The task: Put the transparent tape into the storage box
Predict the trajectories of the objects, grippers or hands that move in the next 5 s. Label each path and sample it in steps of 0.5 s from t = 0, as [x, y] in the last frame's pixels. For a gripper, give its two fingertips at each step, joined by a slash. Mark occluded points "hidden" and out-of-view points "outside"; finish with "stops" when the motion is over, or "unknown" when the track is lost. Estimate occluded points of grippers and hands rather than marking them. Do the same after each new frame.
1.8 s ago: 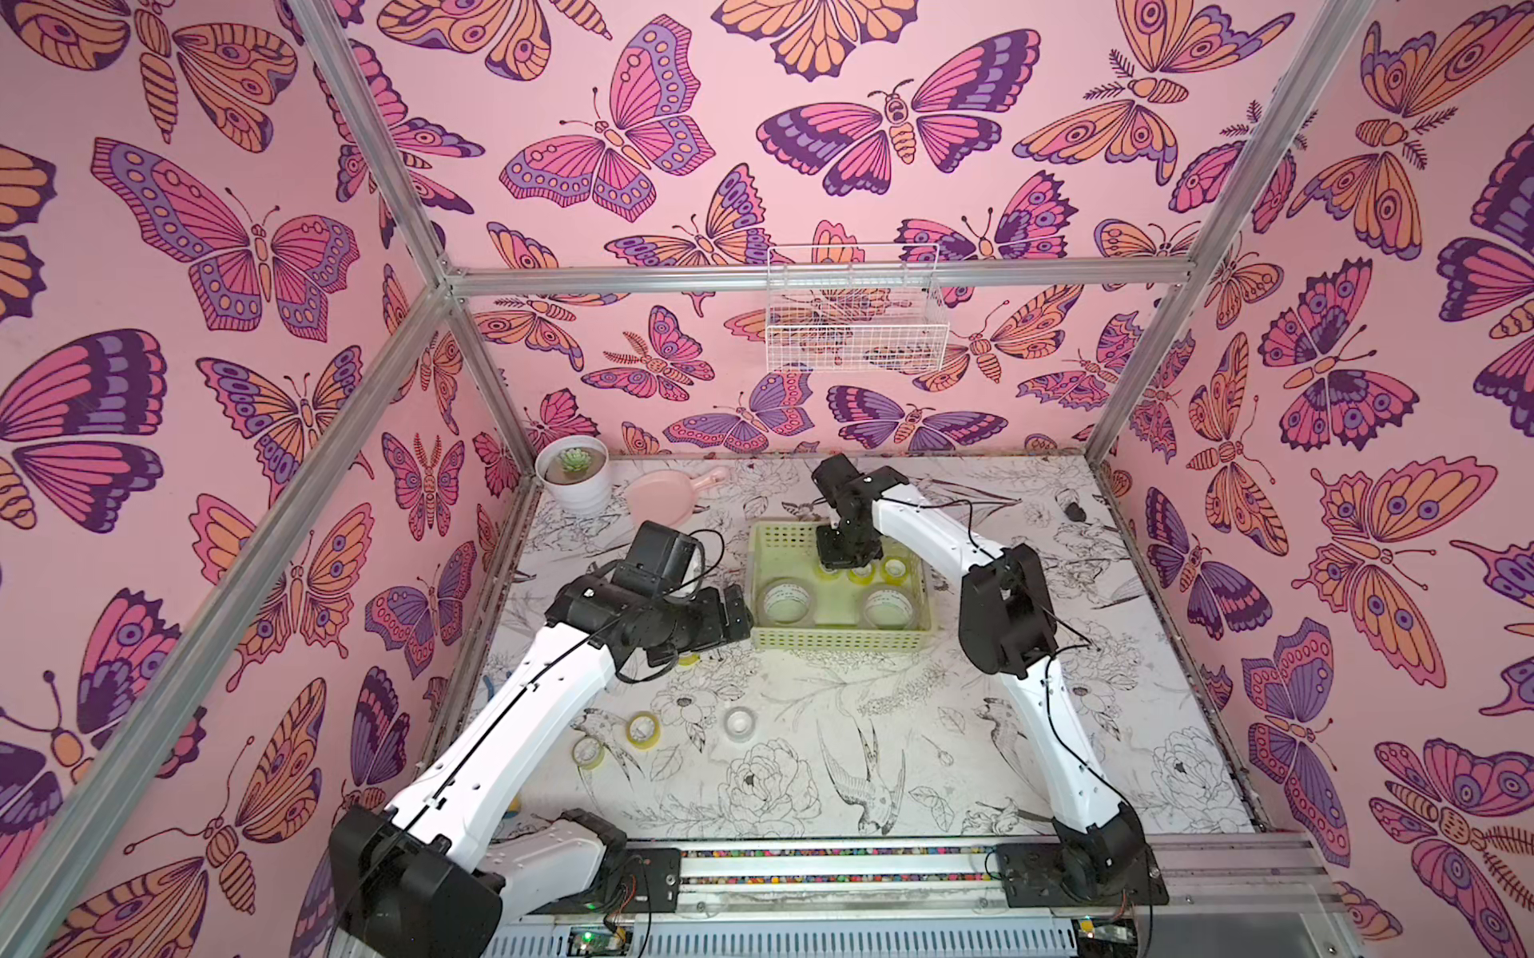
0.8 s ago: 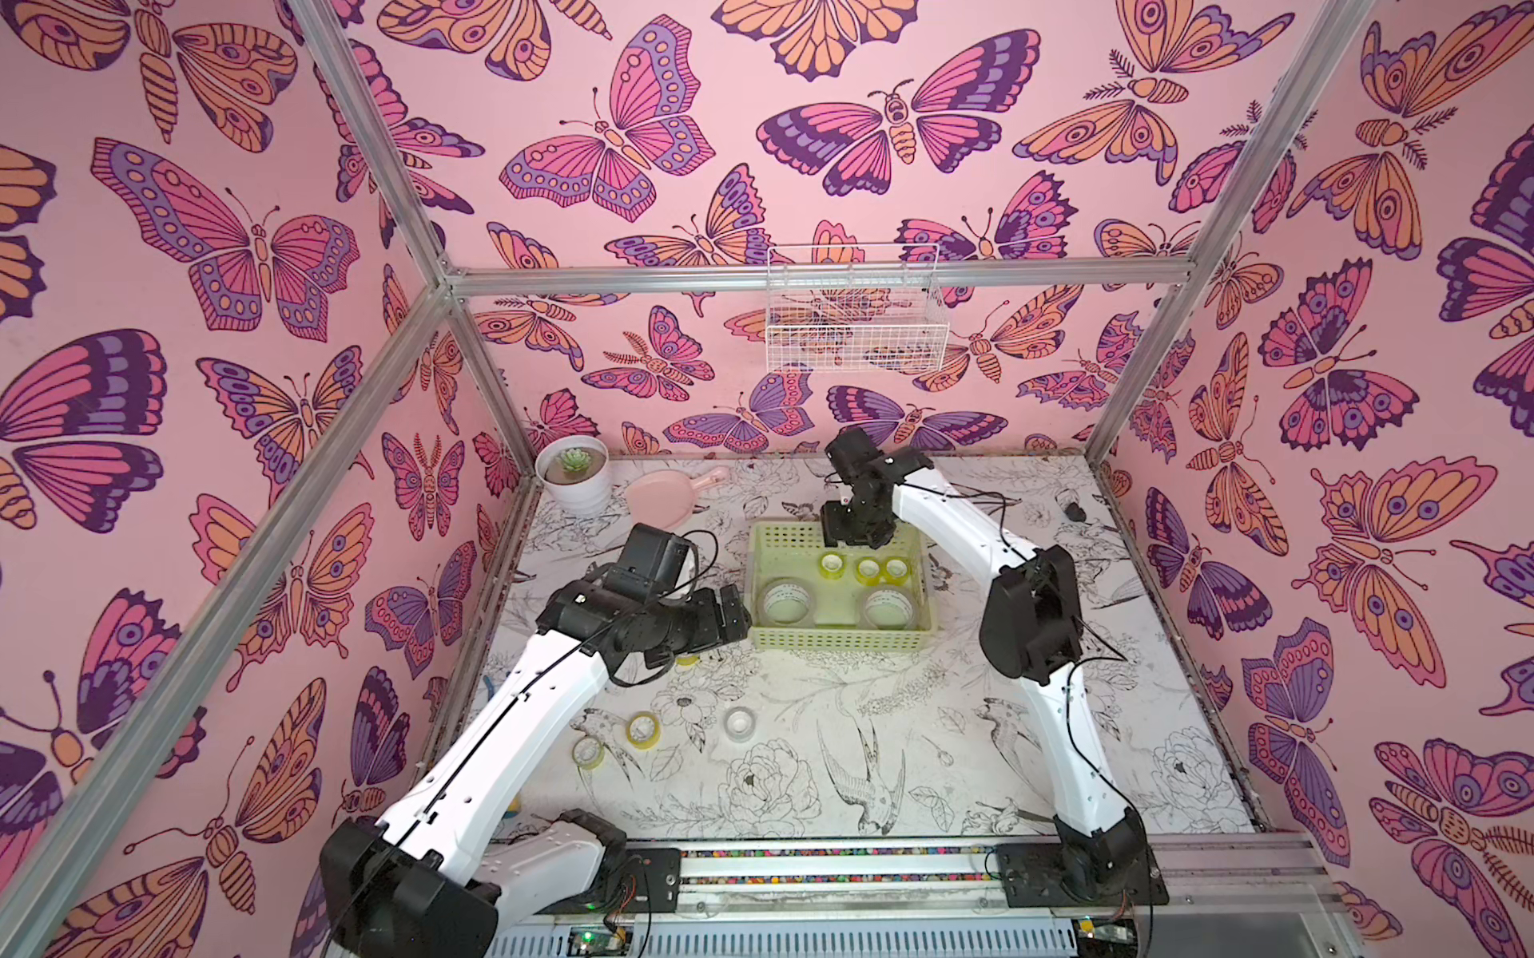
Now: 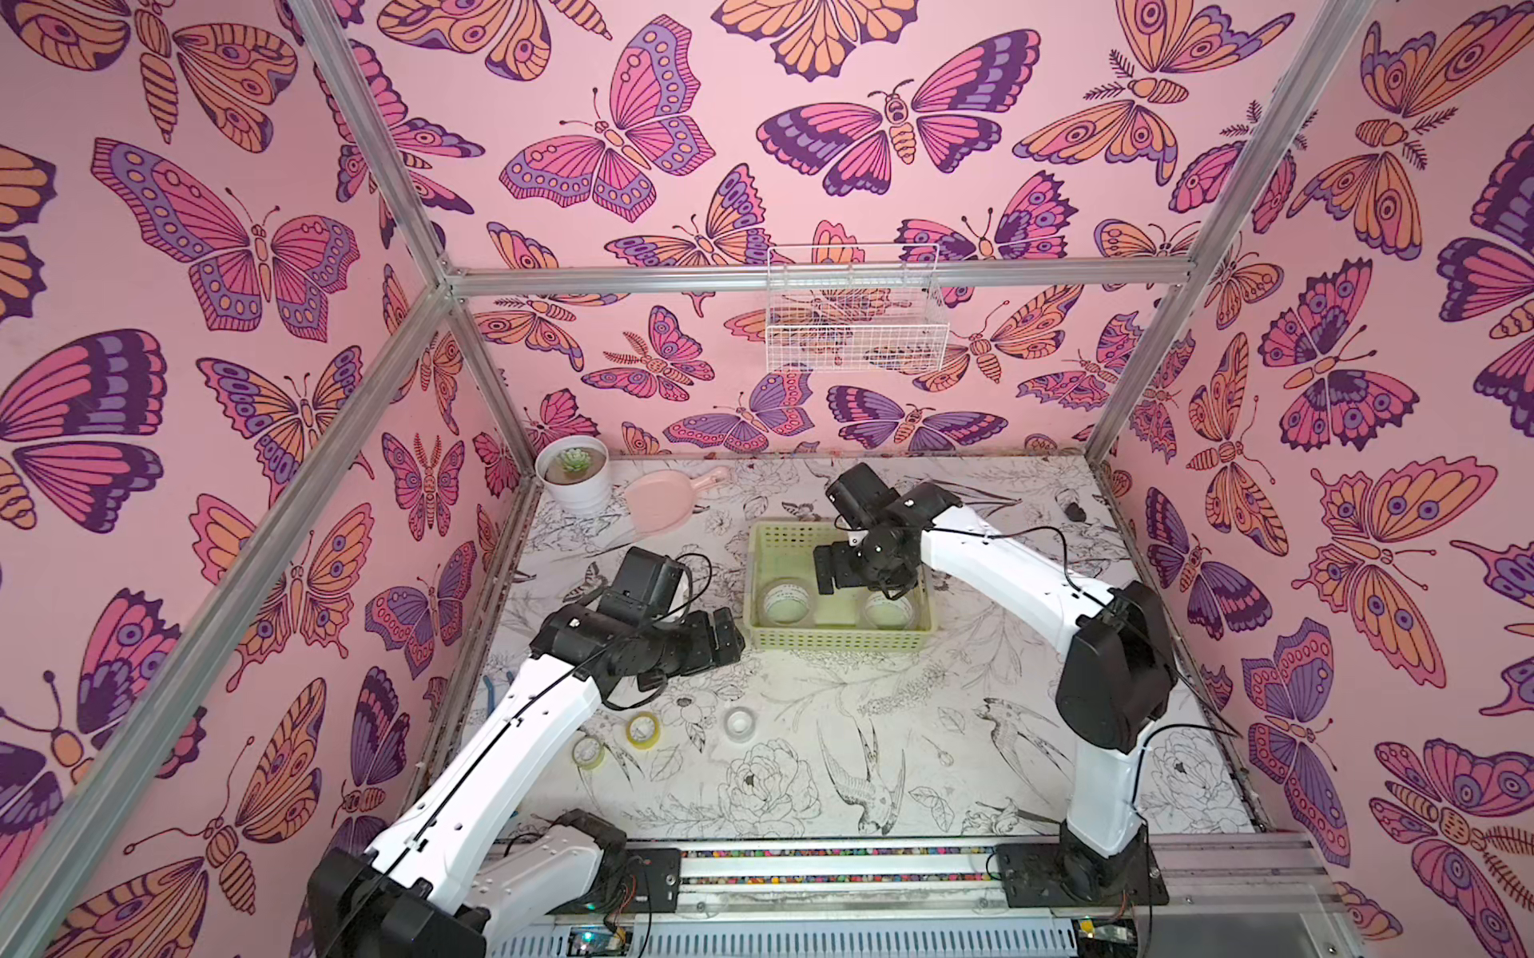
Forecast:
small white-cored clear tape roll: [738, 721] [738, 721] [738, 721] hidden hidden hidden hidden hidden hidden hidden [841, 618]
robot's left gripper: [681, 663]/[742, 643] [684, 686]/[734, 669] [694, 724]/[729, 711] [715, 725]/[736, 718] [731, 724]/[733, 723] [750, 660]/[757, 658] [798, 599]/[805, 598] [826, 588]/[832, 588] [830, 601]/[835, 603] [832, 618]/[841, 621] [832, 607]/[847, 613]
robot's right gripper: [820, 585]/[879, 582] [817, 641]/[877, 630] [822, 665]/[876, 643] [834, 673]/[886, 646] [843, 678]/[896, 651] [859, 669]/[916, 646] [885, 665]/[945, 648] [899, 668]/[962, 653] stops

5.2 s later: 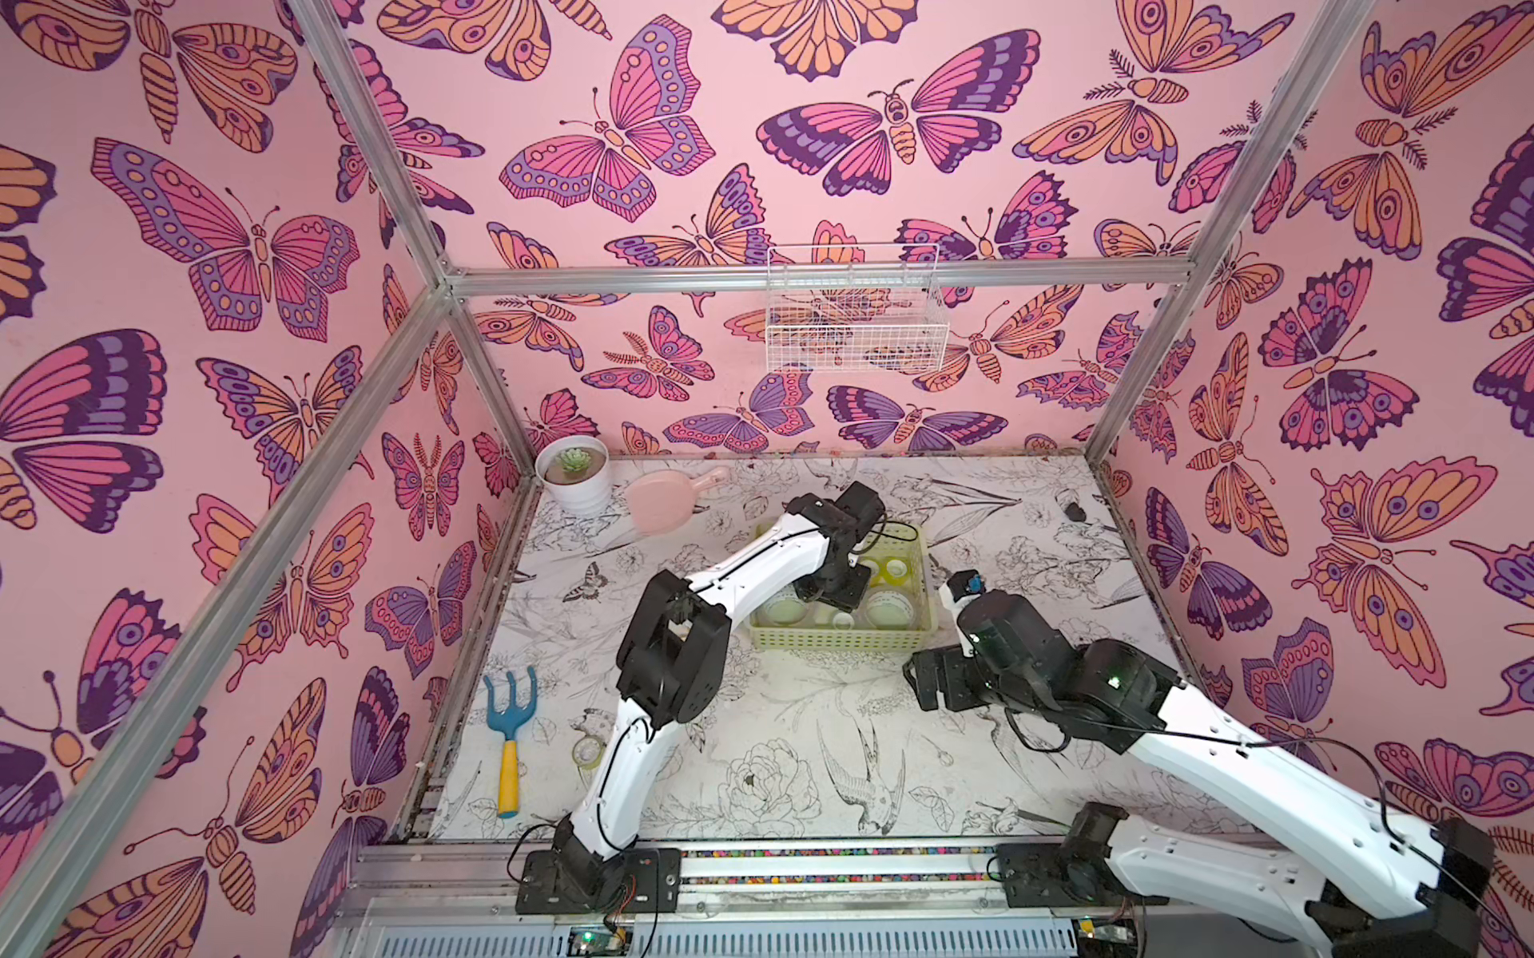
robot's left gripper: [829, 599]/[850, 606] [799, 566]/[859, 577] [699, 607]/[763, 599] [638, 646]/[695, 622] [659, 628]/[685, 620] [679, 629]/[698, 624] [692, 625]/[696, 624] [690, 598]/[696, 597] [746, 536]/[752, 534] [787, 549]/[793, 548] [796, 556]/[801, 556]
robot's right gripper: [905, 671]/[968, 659] [887, 674]/[946, 659] [848, 670]/[903, 651] [814, 657]/[865, 637] [811, 654]/[862, 634] [813, 650]/[864, 631] [812, 649]/[865, 629] [813, 648]/[865, 628] [822, 639]/[878, 621] [844, 638]/[901, 623] [854, 639]/[914, 625]

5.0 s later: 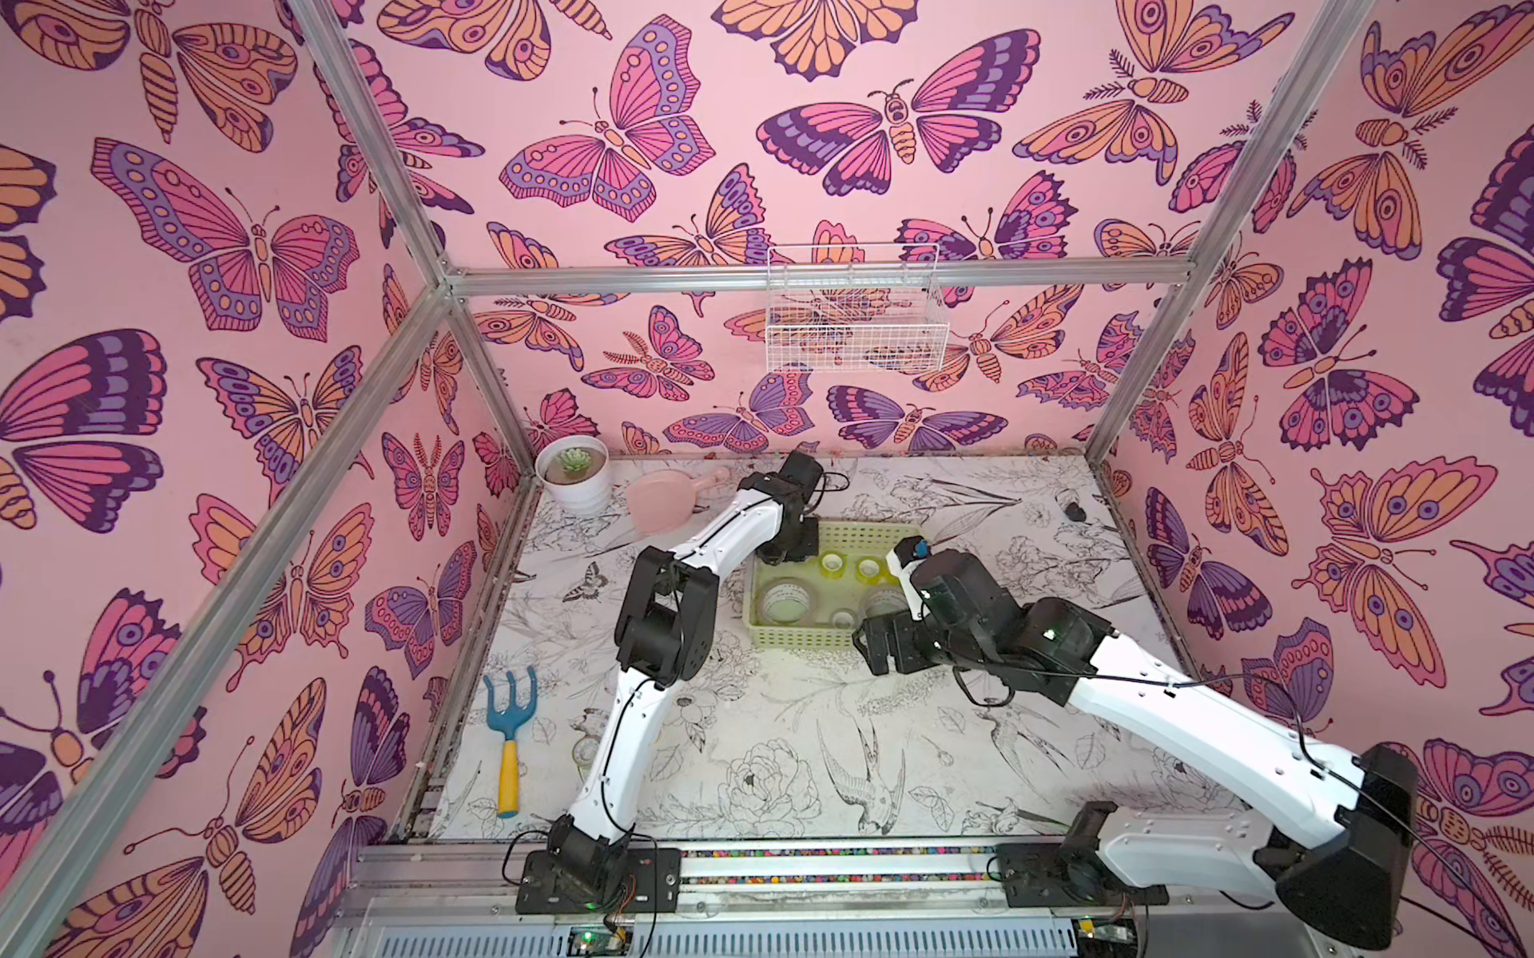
robot's left gripper: [796, 556]/[801, 556] [814, 562]/[819, 562] [822, 567]/[827, 566] [815, 568]/[836, 567] [795, 538]/[849, 533] [712, 553]/[772, 538] [638, 629]/[695, 604] [642, 660]/[680, 644] [659, 663]/[685, 653] [673, 659]/[679, 656] [675, 626]/[682, 622]
robot's right gripper: [854, 639]/[914, 625] [855, 639]/[915, 625] [856, 639]/[915, 625] [856, 642]/[916, 628] [855, 642]/[914, 627] [828, 646]/[882, 629] [789, 645]/[840, 624] stops

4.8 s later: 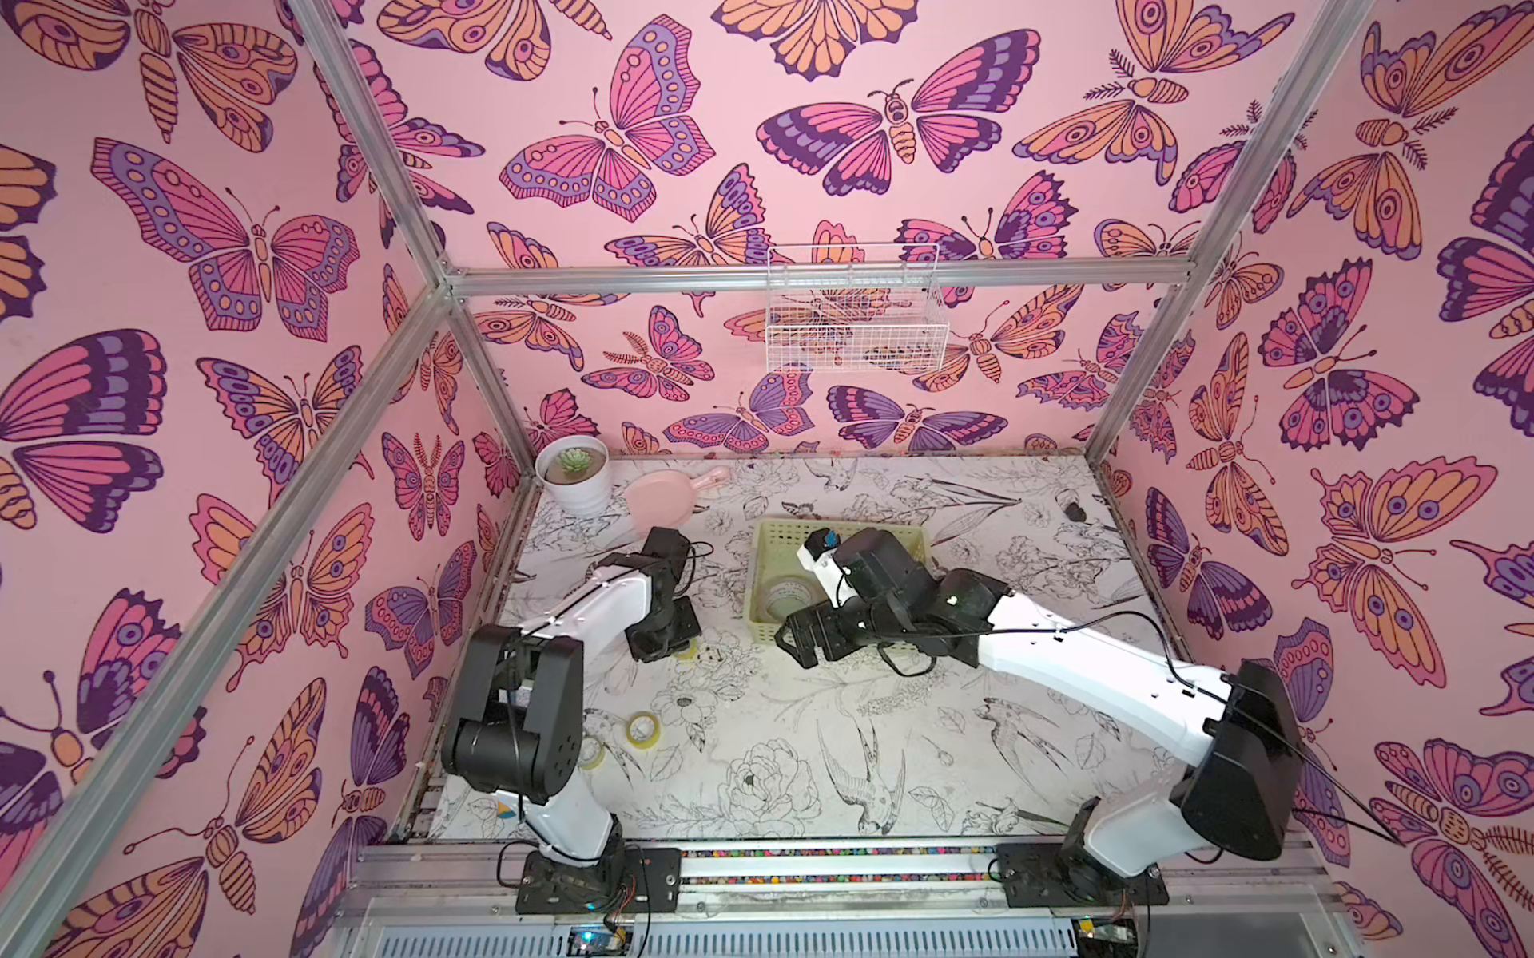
small yellowish tape roll: [686, 647] hidden hidden hidden hidden hidden hidden [825, 568] [825, 568] [825, 568] hidden
robot's left gripper: [670, 651]/[678, 648] [719, 566]/[726, 563] [782, 551]/[789, 550] [791, 561]/[798, 561] [795, 561]/[802, 561] [810, 569]/[817, 569] [817, 569]/[823, 569] [809, 570]/[833, 569] [788, 535]/[832, 532] [698, 567]/[760, 553] [599, 677]/[660, 639]
robot's right gripper: [777, 641]/[828, 618] [792, 641]/[845, 618] [821, 641]/[877, 620] [836, 645]/[894, 626] [836, 646]/[894, 626] [837, 645]/[895, 626] [838, 649]/[896, 629] [839, 650]/[897, 630] [838, 649]/[895, 629] [809, 652]/[862, 629] [757, 652]/[805, 624]

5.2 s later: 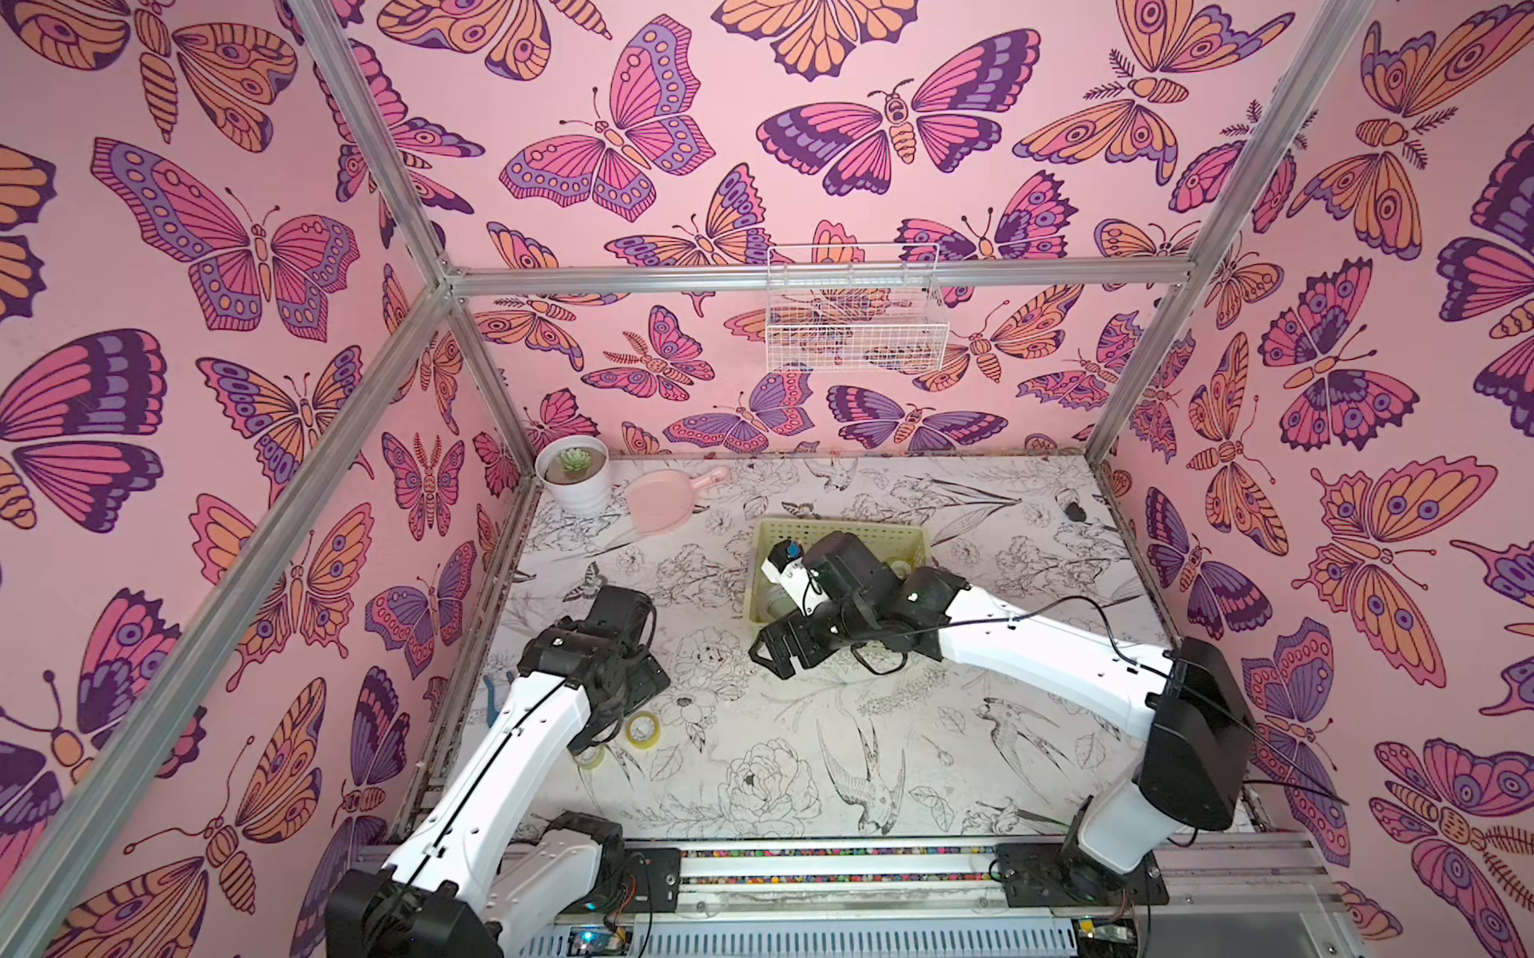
small yellowish tape roll: [642, 728] [642, 728] [642, 728] [648, 706] [659, 664] hidden hidden hidden hidden [796, 565] [796, 565]
robot's left gripper: [586, 729]/[645, 685] [600, 757]/[635, 725] [616, 759]/[645, 733] [634, 743]/[641, 737] [638, 694]/[646, 688] [695, 599]/[704, 595] [761, 547]/[770, 545] [781, 560]/[789, 559] [786, 571]/[793, 570] [782, 571]/[802, 568] [756, 527]/[814, 516]
robot's right gripper: [751, 656]/[798, 627] [751, 656]/[798, 627] [750, 658]/[796, 629] [750, 659]/[796, 630] [762, 654]/[810, 625] [800, 635]/[855, 610] [836, 622]/[897, 604] [847, 620]/[910, 603] [849, 620]/[912, 604] [850, 619]/[913, 603] [868, 605]/[933, 591]

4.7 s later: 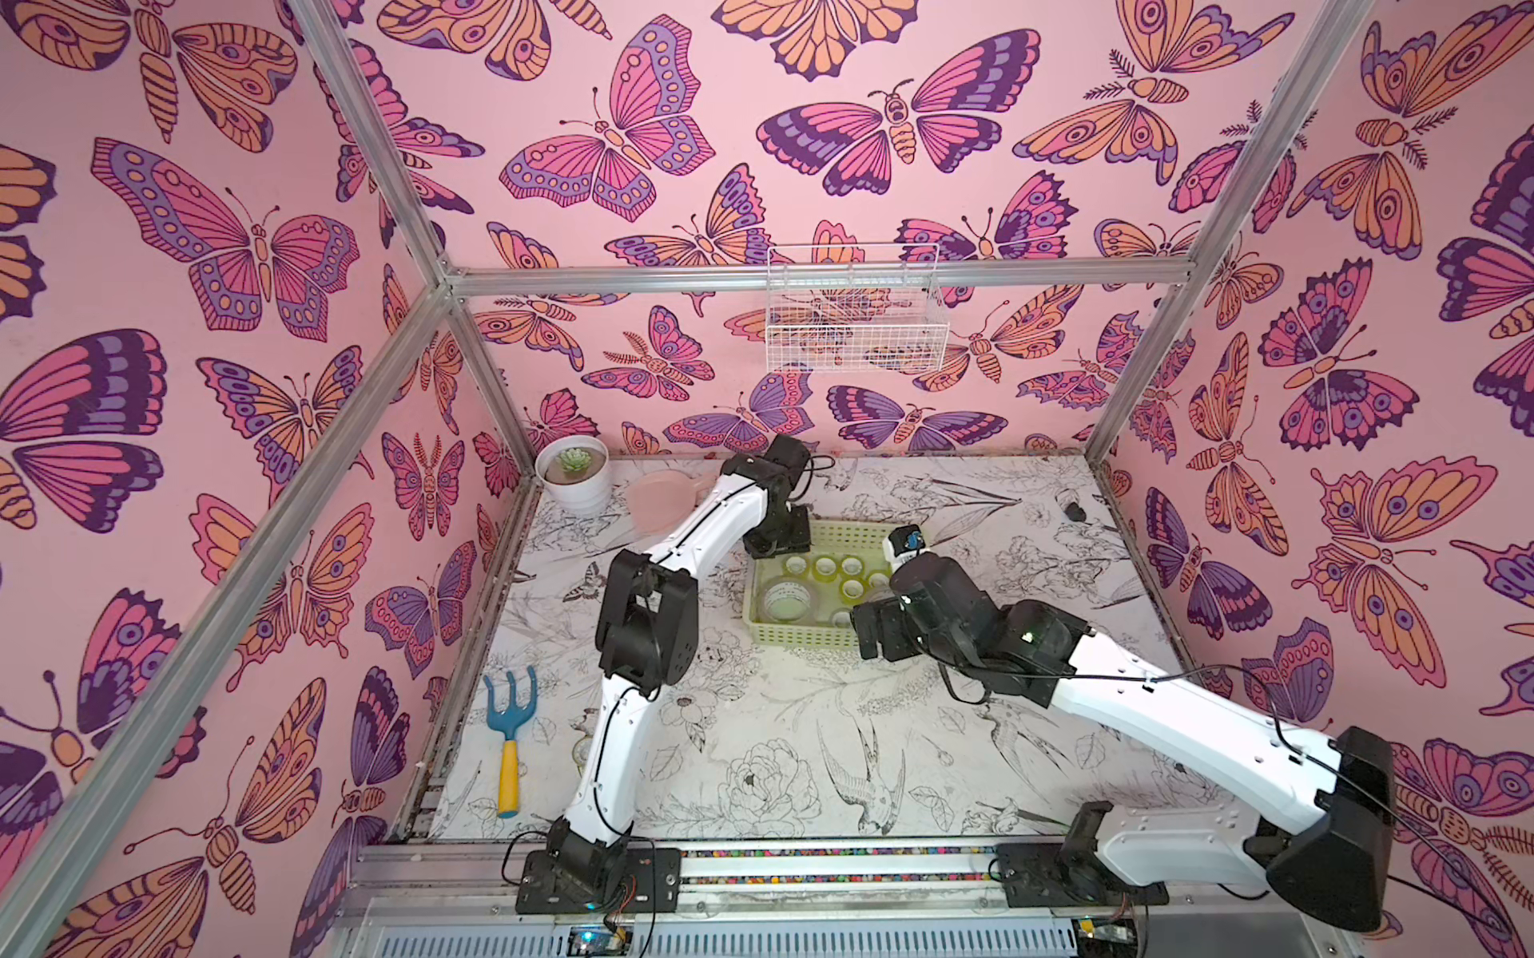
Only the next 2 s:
robot's left gripper: [778, 555]/[805, 551] [737, 530]/[797, 518] [622, 578]/[686, 555] [541, 638]/[602, 608] [558, 607]/[616, 586]
robot's right gripper: [852, 616]/[916, 601] [891, 595]/[959, 579] [988, 578]/[1061, 579] [1043, 593]/[1112, 607] [1032, 582]/[1096, 593]

